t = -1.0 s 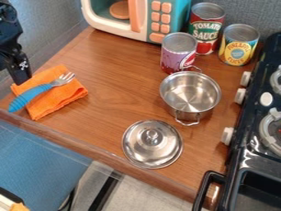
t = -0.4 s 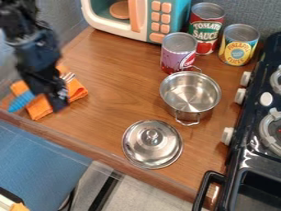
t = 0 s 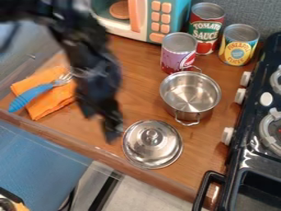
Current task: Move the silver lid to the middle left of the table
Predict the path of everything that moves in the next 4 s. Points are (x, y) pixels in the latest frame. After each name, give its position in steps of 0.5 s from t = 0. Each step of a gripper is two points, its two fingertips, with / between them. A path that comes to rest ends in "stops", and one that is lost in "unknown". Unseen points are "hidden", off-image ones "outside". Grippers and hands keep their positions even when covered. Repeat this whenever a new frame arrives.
silver lid: (152, 144) (153, 144) (154, 146) (157, 141) (144, 101) (120, 59) (101, 46) (91, 55) (91, 55)
black robot gripper: (112, 141)/(88, 116) (158, 153)/(134, 130) (162, 157)/(147, 142) (157, 144)/(150, 138) (145, 107)/(138, 100) (122, 63)/(116, 57) (102, 47)/(94, 42) (95, 51)/(81, 44) (101, 53)/(80, 43)

